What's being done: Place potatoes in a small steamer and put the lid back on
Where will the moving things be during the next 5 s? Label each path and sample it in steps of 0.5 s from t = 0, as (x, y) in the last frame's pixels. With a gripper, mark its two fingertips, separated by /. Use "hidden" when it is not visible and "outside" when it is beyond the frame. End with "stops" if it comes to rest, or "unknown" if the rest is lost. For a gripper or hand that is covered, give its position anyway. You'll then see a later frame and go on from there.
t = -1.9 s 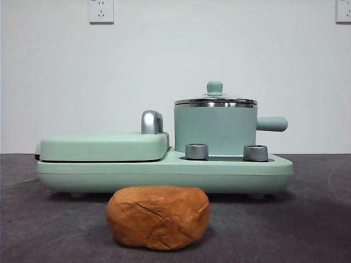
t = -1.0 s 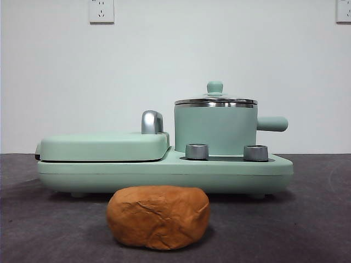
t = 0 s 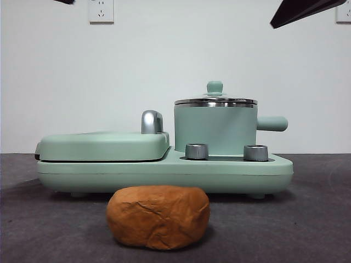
glass lid with green knob: (216, 96) (216, 96) (216, 96) (216, 96) (216, 96) (216, 96) (216, 96) (216, 96) (216, 96) (211, 78) (183, 25)
left gripper: (72, 3)/(75, 1) (87, 6)/(90, 2) (108, 14)/(113, 10) (156, 47)/(172, 40) (192, 72)/(210, 68) (209, 80)/(227, 77) (211, 87)/(230, 85) (215, 91)/(230, 89) (222, 90)/(228, 89) (217, 69)/(223, 68) outside
right gripper: (271, 25)/(274, 28) (264, 28)/(282, 28) (263, 28)/(282, 28) (263, 27)/(282, 28) (265, 7)/(287, 12) outside outside outside outside outside outside

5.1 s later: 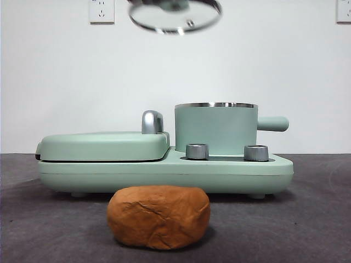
glass lid with green knob: (175, 13) hidden (57, 2) hidden hidden hidden hidden hidden hidden hidden hidden
brown potato: (158, 217) (158, 217) (158, 217) (158, 217) (158, 218) (170, 188) (228, 31) (229, 19) (220, 65) (216, 107) hidden
right gripper: outside outside outside (159, 89)/(183, 96) (138, 188)/(167, 171) (162, 197)/(185, 180) (215, 44)/(237, 47) outside (210, 65)/(233, 64) (207, 107)/(229, 107) (208, 115)/(228, 113)

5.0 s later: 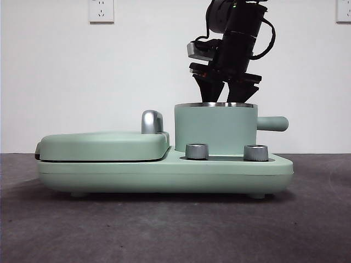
glass lid with green knob: hidden hidden (63, 1) (101, 18) (150, 52) (186, 75) (210, 82) (214, 92) (215, 95) stops
left gripper: outside outside outside outside (155, 41)/(165, 38) (192, 65)/(199, 63) (216, 73)/(222, 72) (221, 84)/(226, 83) (221, 89)/(228, 87) (208, 73)/(230, 64) (169, 44)/(197, 23)
right gripper: (208, 118)/(228, 116) (211, 39)/(234, 43) outside outside outside outside outside outside outside outside outside

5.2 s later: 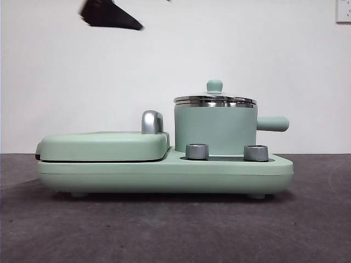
left gripper: (143, 28)/(169, 0) (42, 40)/(76, 1) (45, 24)/(48, 20) outside outside outside outside outside outside outside outside

